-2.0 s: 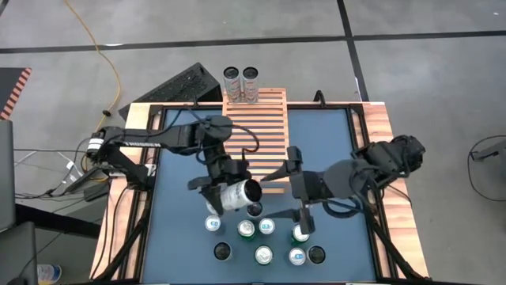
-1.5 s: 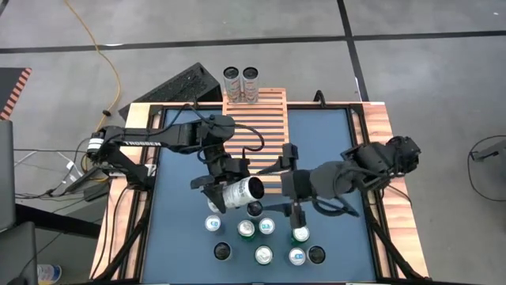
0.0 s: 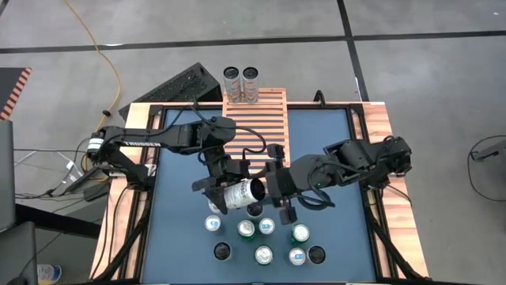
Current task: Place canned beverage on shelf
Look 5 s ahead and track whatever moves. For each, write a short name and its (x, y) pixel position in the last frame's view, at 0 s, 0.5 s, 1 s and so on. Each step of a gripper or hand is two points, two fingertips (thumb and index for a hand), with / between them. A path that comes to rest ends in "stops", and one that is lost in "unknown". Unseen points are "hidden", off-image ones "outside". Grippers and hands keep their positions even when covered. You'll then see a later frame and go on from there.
white can with black lid: (237, 195) (240, 196) (247, 183) (264, 135) (277, 91) (277, 86) (278, 91) (278, 93) (277, 93) stops
robot's left gripper: (238, 209)/(227, 212) (240, 207)/(229, 211) (241, 178)/(229, 185) (228, 137)/(225, 150) (223, 124)/(224, 136) (221, 116)/(226, 127) (218, 106)/(224, 116) (216, 100)/(222, 109) stops
robot's right gripper: (251, 198)/(249, 182) (252, 196)/(250, 182) (259, 195)/(257, 182) (277, 128)/(278, 117) (289, 86)/(291, 76) (284, 86)/(285, 77) (287, 92)/(288, 83) (286, 91)/(287, 83) (285, 90)/(286, 81) (284, 91)/(284, 82) (282, 94)/(283, 80)

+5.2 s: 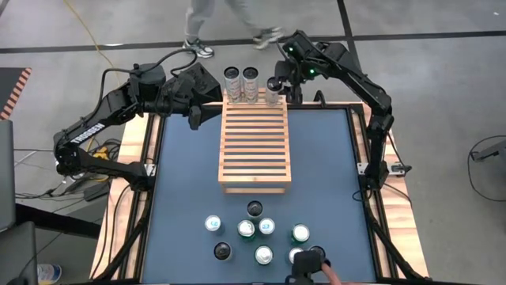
human hand: (320, 283)/(323, 265) (323, 283)/(321, 260) (326, 282)/(321, 253) outside outside outside outside outside outside outside outside
robot's left gripper: (216, 99)/(222, 110) (216, 99)/(222, 110) (216, 99)/(222, 110) (216, 98)/(222, 109) (216, 98)/(222, 109) (215, 96)/(221, 107) (213, 92)/(220, 102) (212, 94)/(219, 104) (215, 103)/(219, 115) (209, 146)/(210, 160) (203, 171)/(200, 187)
robot's right gripper: (281, 91)/(282, 76) (278, 86)/(279, 71) (278, 81)/(280, 66) (276, 81)/(278, 66) (278, 79)/(280, 65) (292, 74)/(292, 74) (281, 81)/(281, 81) (276, 81)/(276, 81) (292, 83)/(292, 83) (304, 107)/(304, 104) (309, 155)/(308, 143)

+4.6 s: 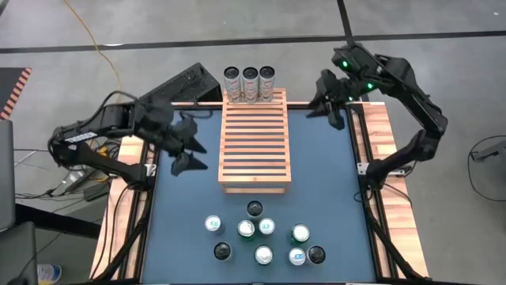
robot's left gripper: (207, 153)/(208, 167) (199, 174)/(195, 191) (187, 190)/(178, 210) (188, 195)/(181, 218) (198, 205)/(192, 229) (200, 205)/(195, 230) (200, 205)/(194, 230) (200, 205)/(194, 230) (200, 205)/(194, 230) (201, 205)/(195, 230) (202, 201)/(197, 226)
robot's right gripper: (307, 115)/(306, 109) (301, 162)/(301, 149) (266, 193)/(268, 178) (268, 219)/(270, 204) (266, 226)/(268, 212) (259, 226)/(262, 212) (255, 220)/(257, 205) (253, 216)/(256, 201) stops

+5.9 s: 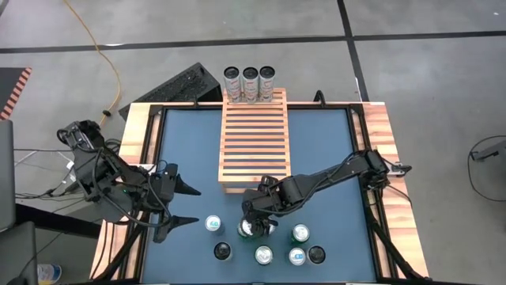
white can with black lid: hidden hidden hidden hidden hidden hidden hidden hidden (258, 171) (262, 156) (266, 138)
robot's left gripper: (202, 195)/(199, 220) (203, 193)/(200, 218) (202, 194)/(200, 219) (202, 197)/(199, 222) (203, 199)/(200, 224) (202, 199)/(199, 224) (203, 197)/(199, 222) (203, 200)/(197, 226) (206, 197)/(200, 224) (210, 165)/(211, 190) (219, 138)/(229, 157)
robot's right gripper: (252, 216)/(256, 198) (249, 214)/(254, 196) (247, 213)/(251, 194) (250, 212)/(254, 193) (252, 215)/(256, 196) (253, 217)/(258, 199) (256, 212)/(258, 203) (255, 207)/(256, 197) (260, 182)/(261, 171) (265, 139)/(272, 132) (273, 127)/(281, 122)

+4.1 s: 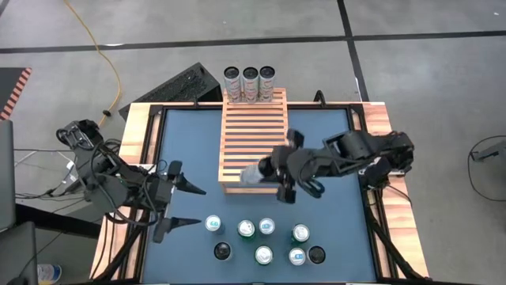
white can with black lid: (258, 171) (262, 153) (267, 135) hidden hidden hidden hidden (270, 138) stops
robot's left gripper: (207, 194)/(202, 221) (210, 152)/(215, 176) (224, 141)/(233, 160) (226, 141)/(235, 160) (226, 136)/(236, 154) (226, 134)/(236, 153) (227, 133)/(236, 152) (248, 121)/(255, 141) (267, 113)/(275, 131) (271, 117)/(278, 135) (273, 119)/(280, 135)
robot's right gripper: (263, 171)/(266, 160) (266, 137)/(273, 130) (273, 129)/(281, 123) (273, 130)/(281, 124) (272, 131)/(281, 123) (271, 134)/(280, 124) (260, 132)/(269, 119) (284, 114)/(294, 100) (298, 117)/(309, 103) (295, 119)/(305, 105) (295, 120)/(305, 105)

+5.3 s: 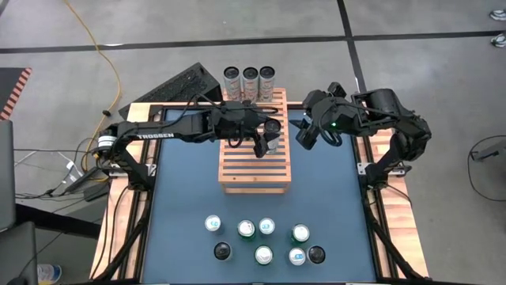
white can with black lid: (272, 135) (242, 156) (218, 172) (205, 181) (192, 190) (187, 198) (185, 205) (183, 212) (184, 214) (177, 213) (191, 193)
robot's left gripper: (274, 123)/(279, 135) (259, 144)/(251, 158) (184, 168)/(161, 179) (178, 178)/(155, 184) (176, 180)/(153, 186) (170, 184)/(147, 188) (116, 192)/(101, 198) (156, 197)/(135, 202) (164, 201)/(141, 205) (153, 196)/(130, 203) (159, 168)/(139, 188)
robot's right gripper: (295, 120)/(305, 105) (300, 117)/(310, 102) (284, 157)/(281, 134) (246, 168)/(238, 151) (219, 182)/(210, 170) (230, 204)/(216, 192) (239, 185)/(228, 166) (227, 191)/(217, 177) (240, 208)/(228, 196) (236, 190)/(233, 169) (233, 167)/(239, 147)

